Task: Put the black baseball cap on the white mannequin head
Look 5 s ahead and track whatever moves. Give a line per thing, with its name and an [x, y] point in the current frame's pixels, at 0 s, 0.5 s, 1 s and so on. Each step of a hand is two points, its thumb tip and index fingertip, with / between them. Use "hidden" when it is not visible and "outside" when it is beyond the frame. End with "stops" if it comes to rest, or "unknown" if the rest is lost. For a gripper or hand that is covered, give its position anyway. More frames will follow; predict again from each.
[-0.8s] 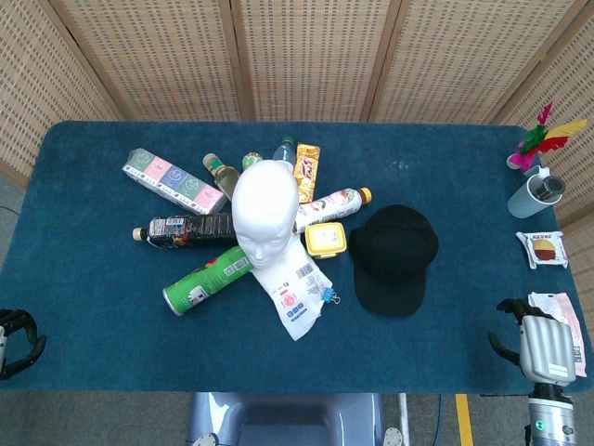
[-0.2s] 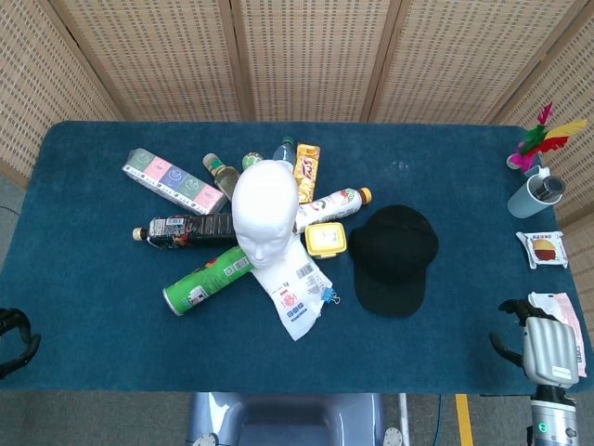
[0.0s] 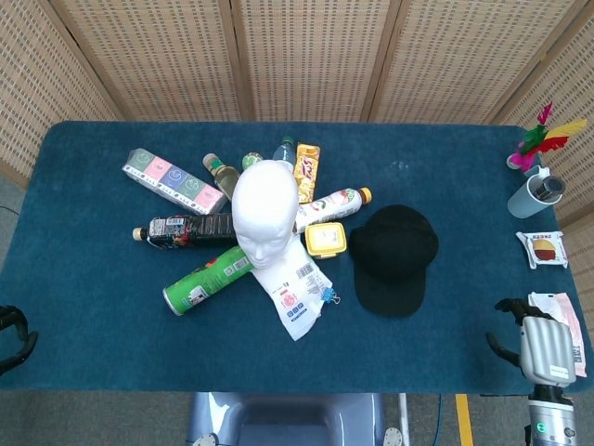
black baseball cap: [394, 259] [394, 259] [394, 259] [394, 259] [394, 259] [394, 259] [397, 246] [402, 219] [402, 214] [408, 204] [405, 185]
left robot hand: [34, 333]/[24, 337] [27, 319]/[16, 323] [18, 311]/[7, 316] [12, 314]/[3, 317] [9, 316]/[0, 319] [8, 316]/[0, 319] [9, 315]/[0, 318] [6, 316]/[0, 319] [4, 317]/[0, 319] [4, 319]/[0, 321] [8, 320]/[1, 323]
right robot hand: [488, 334]/[496, 308] [443, 335]/[445, 291] [396, 337]/[394, 294] [387, 329]/[387, 290] [383, 323]/[384, 287] [387, 313]/[388, 283] [397, 294]/[400, 271] [406, 261]/[409, 239] [402, 246]/[403, 228] [410, 237]/[411, 219] [417, 225]/[422, 205]

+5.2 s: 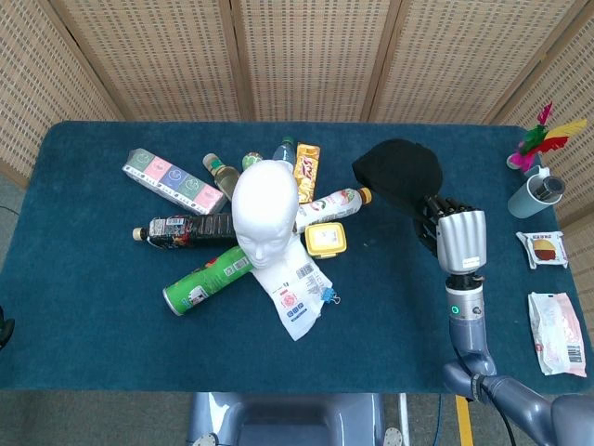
black baseball cap: [401, 176] [367, 155] [329, 149] [309, 142] [281, 155] [267, 171] [266, 193] [265, 212] [267, 218] stops
right robot hand: [419, 219]/[425, 198] [394, 203]/[403, 180] [358, 192]/[358, 170] [332, 182]/[329, 161] [298, 197]/[292, 177] [280, 216]/[274, 197] [274, 241]/[267, 222] [266, 258]/[255, 235] [265, 261]/[245, 224] [280, 267]/[265, 236] [334, 264]/[319, 230]

